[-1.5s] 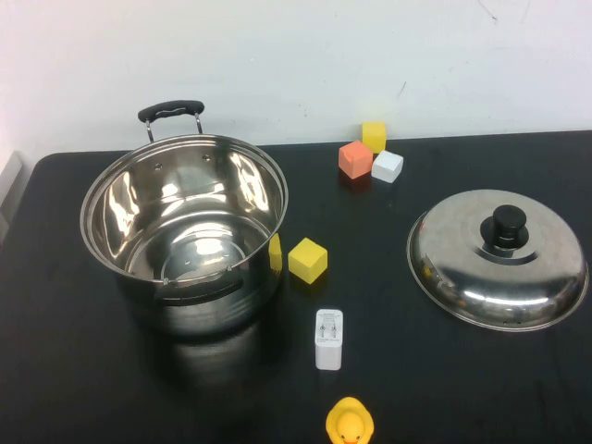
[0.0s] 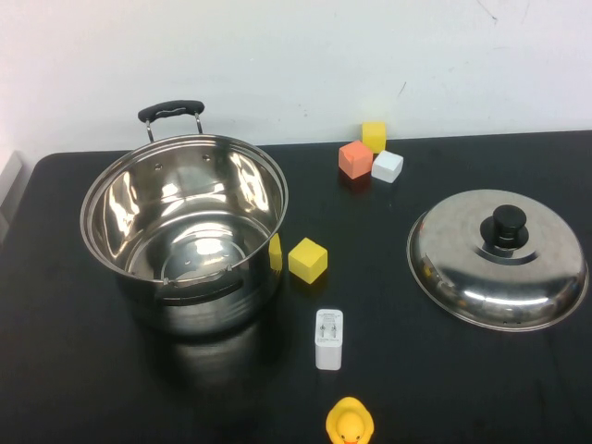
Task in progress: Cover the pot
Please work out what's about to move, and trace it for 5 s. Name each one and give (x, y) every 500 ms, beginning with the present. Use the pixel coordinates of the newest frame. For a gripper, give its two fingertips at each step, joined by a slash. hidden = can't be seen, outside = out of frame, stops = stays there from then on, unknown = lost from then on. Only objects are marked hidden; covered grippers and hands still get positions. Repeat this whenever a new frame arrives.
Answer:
steel pot lid with black knob: (498, 260) (498, 260) (498, 260) (498, 260) (498, 260) (498, 260) (499, 258) (504, 205) (339, 130) (190, 170) (189, 179)
robot's right gripper: outside outside outside outside (590, 132)/outside (489, 214)/(523, 200) (492, 224)/(526, 214) (500, 165)/(530, 152) (317, 77)/(340, 51) (169, 131)/(189, 108) (161, 151)/(179, 128)

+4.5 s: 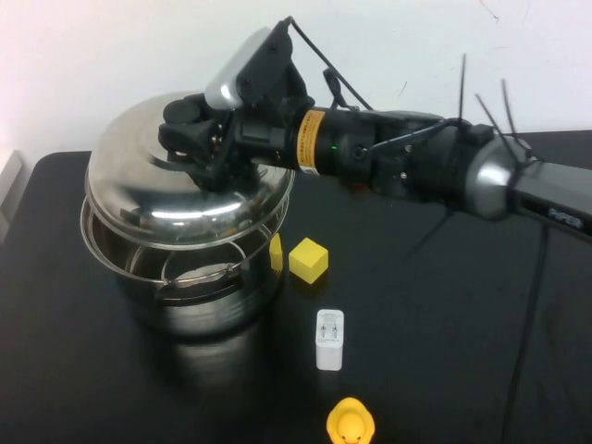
steel pot lid with black knob: (190, 170) (189, 179) (188, 190) (184, 204) stops
robot's right gripper: (169, 131)/(189, 108) (161, 151)/(179, 128) (160, 157)/(177, 134) (161, 171)/(178, 149) (160, 173)/(184, 139) (253, 37)/(253, 35) (437, 67)/(438, 65) outside outside outside outside

